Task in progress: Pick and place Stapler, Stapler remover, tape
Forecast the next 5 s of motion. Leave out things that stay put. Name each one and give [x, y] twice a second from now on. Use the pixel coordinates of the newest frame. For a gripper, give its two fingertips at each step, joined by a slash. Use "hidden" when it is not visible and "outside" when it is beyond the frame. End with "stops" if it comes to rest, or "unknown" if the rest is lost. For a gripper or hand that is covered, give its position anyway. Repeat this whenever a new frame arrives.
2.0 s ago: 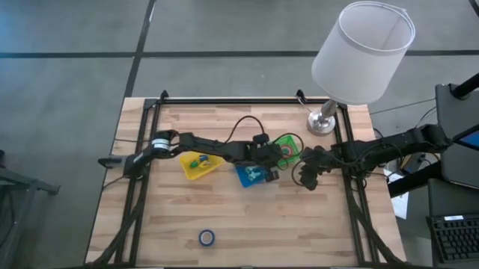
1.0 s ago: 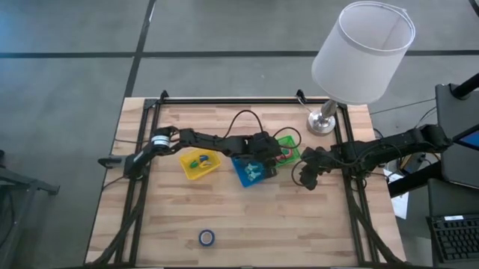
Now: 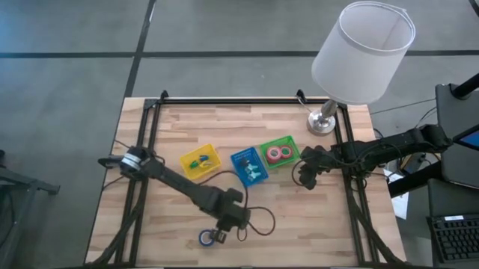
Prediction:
blue tape roll: [207, 238] hidden hidden hidden hidden [249, 183] [260, 161] [267, 156] stops
robot's left gripper: [236, 216]/[234, 223] [213, 225]/[211, 234] [210, 228]/[207, 239] [208, 235]/[204, 247] [215, 229]/[214, 230] [248, 170]/[249, 172] [256, 153]/[258, 155] [262, 147]/[264, 149] stops
robot's right gripper: [299, 172]/[300, 169] [298, 172]/[300, 169] [298, 172]/[300, 169] [298, 172]/[300, 169] [290, 168]/[292, 165] [276, 162]/[277, 158] [277, 163]/[277, 158] [276, 162]/[277, 157] [276, 159]/[277, 153] stops

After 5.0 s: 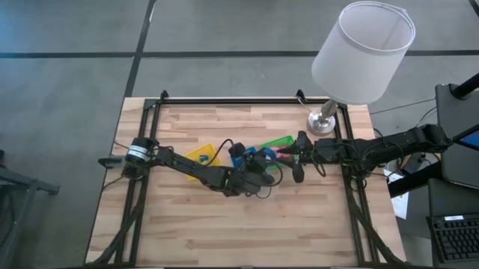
blue tape roll: [268, 155] [270, 154] [272, 153] [274, 152] [274, 152] [278, 151] [285, 150] stops
robot's right gripper: [276, 159]/[277, 151] [276, 157]/[277, 150] [275, 159]/[277, 152] [275, 157]/[277, 150] [276, 157]/[277, 151] [278, 156]/[280, 150] [287, 154]/[290, 150] [287, 155]/[290, 151] [288, 155]/[291, 152] [286, 151]/[289, 147] [284, 156]/[287, 152]

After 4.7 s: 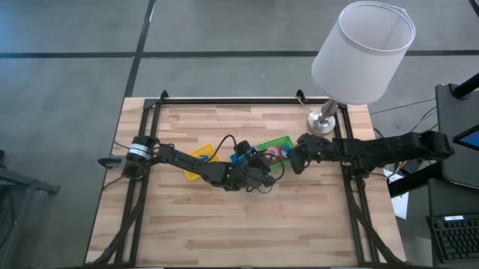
blue tape roll: [286, 152] [286, 149] [287, 146] [283, 150] [282, 146] [283, 141] [284, 136] [282, 135] hidden hidden hidden
green plastic basket: [277, 151] [276, 151] [275, 151] [275, 151] [276, 148] [277, 144] [279, 140] [279, 139] stops
pink tape roll: [272, 153] [271, 153] [270, 153] [270, 153] [271, 150] [272, 145] [273, 143] [273, 141] [268, 143] stops
robot's right gripper: [286, 155]/[289, 151] [286, 149]/[289, 146] [287, 150]/[291, 145] [284, 150]/[288, 144] [280, 155]/[282, 148] [275, 152]/[278, 146] [280, 147]/[285, 140] [275, 146]/[280, 140] [267, 152]/[270, 144] [268, 148]/[271, 141] [272, 143]/[276, 136]

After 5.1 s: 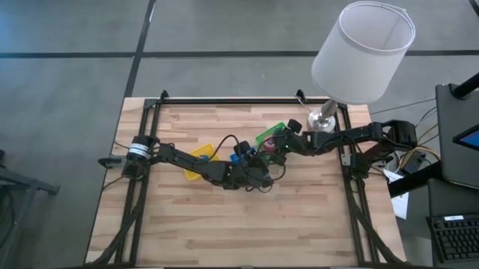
robot's left gripper: [265, 149]/[269, 155] [265, 149]/[269, 155] [258, 155]/[262, 161] [222, 160]/[222, 160] [208, 177]/[208, 177] [197, 167]/[197, 167] [189, 163]/[189, 163] stops
robot's right gripper: [273, 143]/[277, 136] [268, 144]/[272, 137] [280, 148]/[282, 140] [290, 165]/[290, 161] [293, 163]/[293, 161] [294, 165]/[293, 163] [299, 164]/[299, 162] stops

